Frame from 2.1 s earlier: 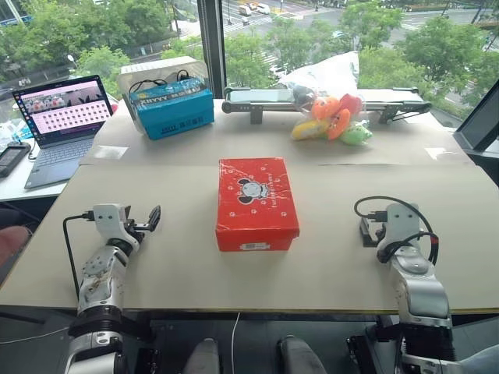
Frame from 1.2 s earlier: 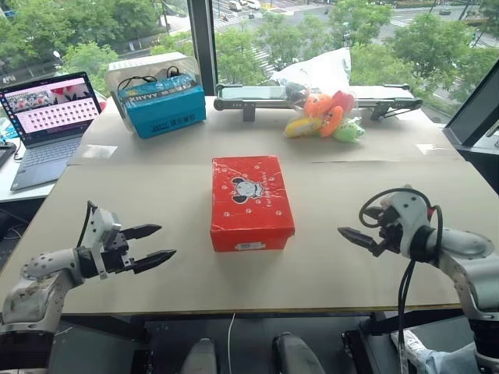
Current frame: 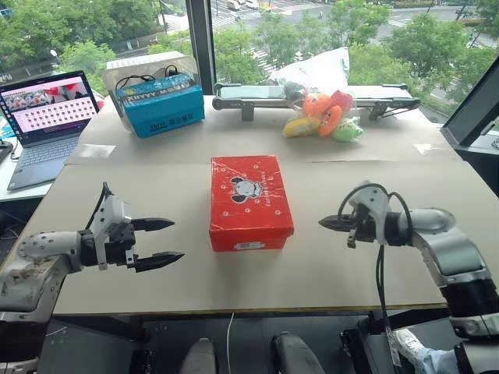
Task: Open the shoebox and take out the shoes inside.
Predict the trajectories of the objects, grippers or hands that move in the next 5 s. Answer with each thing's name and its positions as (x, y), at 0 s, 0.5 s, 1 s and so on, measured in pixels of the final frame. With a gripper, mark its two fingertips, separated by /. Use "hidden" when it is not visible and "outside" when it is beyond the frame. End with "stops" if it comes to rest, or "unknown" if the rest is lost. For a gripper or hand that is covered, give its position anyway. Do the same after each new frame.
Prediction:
red shoebox: (252, 203) (252, 203) (245, 197) (232, 194) (218, 198) (207, 200) stops
left gripper: (175, 223)/(185, 254) (162, 225)/(172, 255) (158, 223)/(169, 253) (148, 220)/(161, 250) (133, 215)/(147, 246) (120, 209)/(136, 241) (138, 208)/(152, 238) (155, 206)/(168, 236) (166, 206)/(178, 235) (169, 209)/(180, 239) (172, 212)/(184, 242)
right gripper: (318, 222)/(324, 218) (292, 215)/(297, 212) (274, 196)/(278, 192) (248, 178)/(252, 174) (215, 168)/(220, 164) (200, 164)/(204, 160) (220, 180)/(219, 174) (240, 197)/(233, 187) (247, 194)/(239, 185) (227, 163)/(232, 159) (229, 183)/(234, 178)

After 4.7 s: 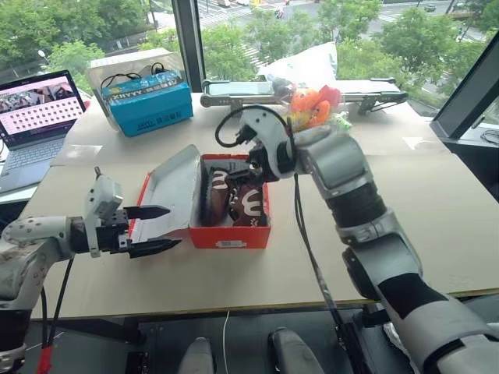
right gripper: (225, 180)/(230, 175) (232, 184)/(237, 179) (241, 180)/(246, 175) (248, 177)/(252, 173) (247, 185)/(252, 181) (244, 192)/(248, 187) (238, 186)/(240, 178) (237, 191)/(236, 178) (243, 197)/(239, 184) (246, 211)/(240, 195) (249, 216)/(242, 199)

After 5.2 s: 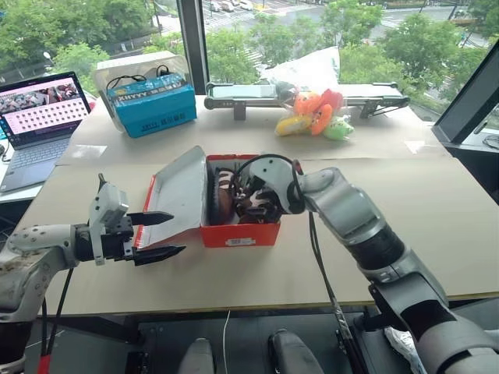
left gripper: (175, 217)/(186, 247) (177, 216)/(189, 246) (178, 216)/(189, 245) (178, 214)/(190, 245) (181, 215)/(193, 245) (186, 217)/(197, 247) (189, 219)/(200, 248) (187, 222)/(198, 251) (186, 221)/(197, 250) (187, 219)/(198, 248) (187, 214)/(200, 244)
right gripper: (251, 214)/(242, 199) (241, 219)/(236, 205) (239, 221)/(236, 209) (247, 222)/(238, 205) (253, 198)/(242, 182) (264, 208)/(251, 193) (245, 213)/(239, 202) (243, 216)/(236, 202) (244, 216)/(238, 205) (248, 215)/(244, 207) (252, 209)/(249, 202)

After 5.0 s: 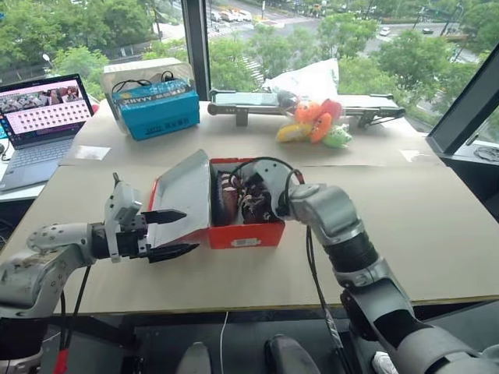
red shoebox: (216, 201) (228, 192) (229, 190) (233, 191) (238, 192) (234, 193) (234, 193) (234, 193) (240, 192) stops
brown shoe with white straps: (258, 201) (270, 177) (267, 166) (265, 157) (274, 147) (336, 178) (338, 178) (341, 178) stops
brown shoe with white straps: (226, 198) (239, 189) (240, 188) (243, 189) (247, 190) (242, 190) (242, 190) (242, 190) (248, 189) (249, 189) (252, 184)
left gripper: (187, 214)/(200, 244) (191, 210)/(203, 239) (191, 208)/(202, 238) (192, 207)/(201, 237) (193, 206)/(203, 235) (195, 199)/(204, 230) (195, 198)/(204, 229) (195, 197)/(204, 228) (196, 202)/(205, 233) stops
right gripper: (252, 209)/(249, 202) (264, 170)/(263, 164) (265, 155)/(264, 149) (264, 145)/(264, 139) (275, 133)/(276, 128) (341, 173)/(343, 168) (316, 148)/(319, 143) (292, 123)/(296, 119) (259, 186)/(262, 181) (241, 186)/(245, 176) (243, 202)/(251, 177)

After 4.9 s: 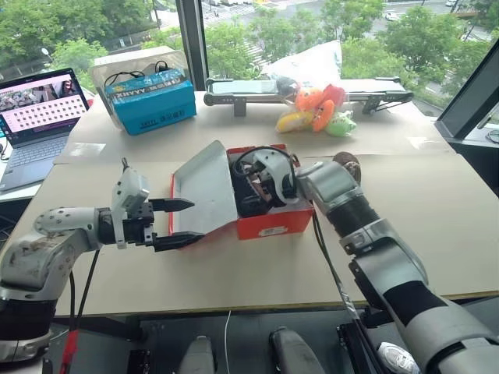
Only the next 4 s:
brown shoe with white straps: (344, 178) (344, 178) (344, 178) (344, 178) (335, 175) (329, 174) (330, 173) stops
brown shoe with white straps: (250, 188) (259, 171) (267, 153) (408, 144) (397, 154) (365, 165) (366, 170) (369, 172) (370, 172)
left gripper: (195, 203)/(205, 235) (195, 202)/(205, 233) (196, 202)/(207, 232) (198, 202)/(208, 233) (200, 202)/(209, 233) (200, 203)/(210, 234) (200, 201)/(210, 233) (197, 193)/(209, 223) (183, 181)/(200, 205)
right gripper: (241, 206)/(249, 181) (250, 189)/(256, 164) (257, 168)/(265, 147) (397, 155)/(402, 140) (388, 166)/(391, 148) (356, 178)/(360, 157) (352, 165)/(359, 146) (362, 153)/(368, 141) (374, 157)/(378, 148)

